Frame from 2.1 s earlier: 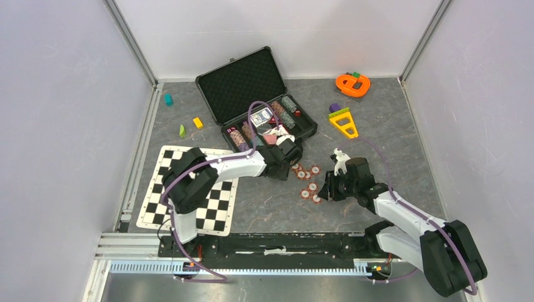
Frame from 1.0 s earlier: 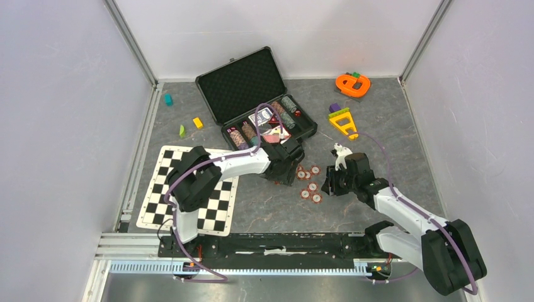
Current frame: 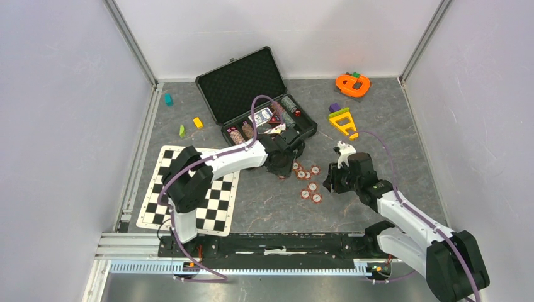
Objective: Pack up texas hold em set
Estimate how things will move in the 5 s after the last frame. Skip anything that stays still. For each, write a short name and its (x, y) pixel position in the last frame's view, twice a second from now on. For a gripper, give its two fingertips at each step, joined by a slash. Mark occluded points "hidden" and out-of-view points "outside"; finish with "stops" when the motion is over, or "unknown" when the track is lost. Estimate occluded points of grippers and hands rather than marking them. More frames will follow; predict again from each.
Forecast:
robot's left gripper: (279, 174)/(287, 176) (297, 163)/(304, 165) (290, 168)/(303, 173) (276, 163)/(297, 171) (272, 165)/(292, 173) (264, 171)/(284, 179) (263, 171)/(284, 178) (268, 170)/(288, 176) (279, 175)/(298, 181) (275, 177)/(295, 184) (274, 186)/(294, 194)
robot's right gripper: (323, 184)/(329, 182) (327, 182)/(333, 180) (332, 174)/(352, 173) (340, 182)/(355, 183) (343, 177)/(343, 177) (342, 181)/(342, 181) (337, 182)/(337, 182) (330, 181)/(330, 181) (328, 179)/(328, 179) (324, 181)/(344, 178) (327, 185)/(347, 183)

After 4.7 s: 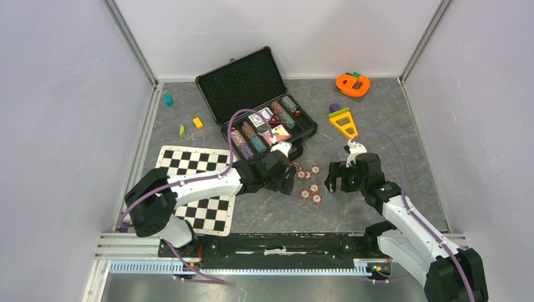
robot's left gripper: (271, 179)/(292, 187) (281, 192)/(299, 203) (290, 192)/(304, 209) (296, 190)/(308, 207) (300, 188)/(311, 205) (304, 189)/(312, 202) (302, 191)/(308, 201) (303, 192)/(307, 200) (298, 187)/(305, 196) (296, 189)/(308, 208) (298, 191)/(308, 209)
robot's right gripper: (325, 182)/(345, 179) (328, 184)/(348, 181) (328, 183)/(348, 181) (330, 178)/(351, 176) (334, 173)/(356, 173) (336, 172)/(357, 173) (335, 171)/(357, 172) (335, 171)/(357, 171) (335, 171)/(357, 172) (337, 171)/(359, 172) (343, 166)/(366, 168)

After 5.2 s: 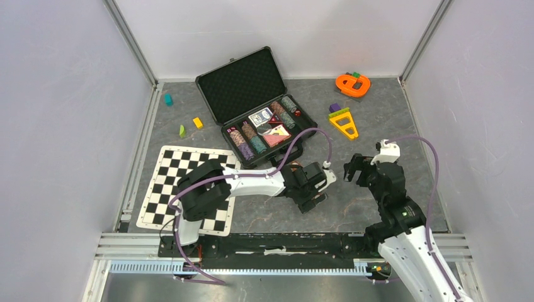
red and white poker chip: hidden hidden hidden hidden (336, 196) (351, 206) (351, 206) (351, 206) (351, 206) (351, 206) (345, 205)
robot's left gripper: (298, 191)/(308, 208) (303, 195)/(308, 203) (301, 185)/(306, 193) (302, 165)/(308, 171) (301, 167)/(307, 172) (292, 168)/(306, 180) (281, 165)/(299, 179) (270, 167)/(289, 181) stops
robot's right gripper: (345, 164)/(368, 166) (348, 163)/(371, 166) (349, 163)/(373, 166) (349, 163)/(373, 166) (349, 164)/(373, 166) (344, 168)/(368, 170) (342, 193)/(364, 196) (345, 207)/(363, 210) (346, 208)/(362, 210) (347, 206)/(357, 207) (345, 200)/(354, 201)

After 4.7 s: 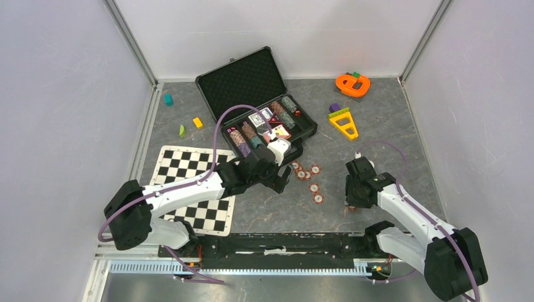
red and white poker chip: (351, 206) (341, 204) (331, 202) (328, 201) (328, 201) (328, 200) hidden hidden hidden hidden hidden
robot's left gripper: (269, 167)/(288, 180) (267, 165)/(286, 178) (265, 168)/(284, 181) (264, 168)/(283, 181) (263, 169)/(282, 182) (262, 168)/(281, 181) (256, 166)/(276, 177) (254, 165)/(274, 175) (247, 163)/(268, 171) (241, 167)/(262, 173) (237, 173)/(258, 178)
robot's right gripper: (347, 204)/(356, 205) (339, 200)/(354, 202) (322, 201)/(340, 198) (323, 202)/(338, 199) (323, 201)/(332, 199) (323, 198)/(332, 196) (315, 186)/(324, 184) (303, 174)/(311, 172) (295, 151)/(300, 150) (298, 167)/(315, 160) (299, 179)/(315, 170)

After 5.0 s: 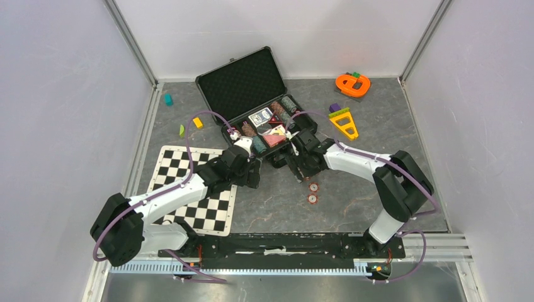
robot's left gripper: (237, 173)/(258, 178) (237, 173)/(258, 178) (236, 174)/(257, 179) (236, 173)/(257, 179) (236, 174)/(257, 180) (236, 174)/(258, 180) (236, 174)/(258, 179) (236, 174)/(258, 179) (240, 166)/(261, 171) (247, 152)/(268, 154) (270, 142)/(285, 138)
robot's right gripper: (299, 179)/(315, 170) (297, 178)/(309, 170) (299, 176)/(306, 170) (301, 175)/(308, 170) (300, 180)/(312, 172) (299, 179)/(308, 174) (300, 178)/(307, 174) (301, 177)/(308, 173) (299, 166)/(306, 162) (295, 145)/(303, 141) (292, 155)/(300, 150)

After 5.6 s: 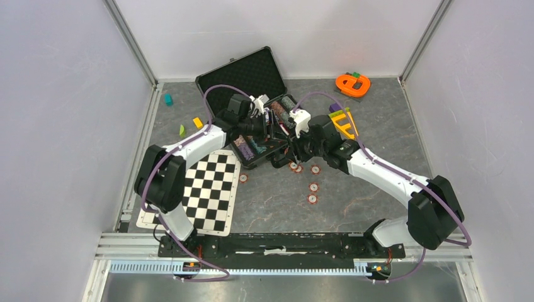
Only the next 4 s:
robot's left gripper: (280, 144)/(290, 140) (285, 151)/(291, 148) (290, 152)/(290, 152) (297, 139)/(297, 139) (296, 126)/(296, 126) (296, 125)/(297, 126) (294, 123)/(299, 129) (292, 123)/(296, 127) (291, 123)/(294, 127)
robot's right gripper: (287, 155)/(293, 150) (285, 155)/(292, 150) (282, 157)/(295, 148) (308, 158)/(329, 150) (330, 156)/(353, 154) (329, 159)/(353, 156) (328, 160)/(351, 156) (325, 161)/(349, 157) (324, 162)/(346, 158)

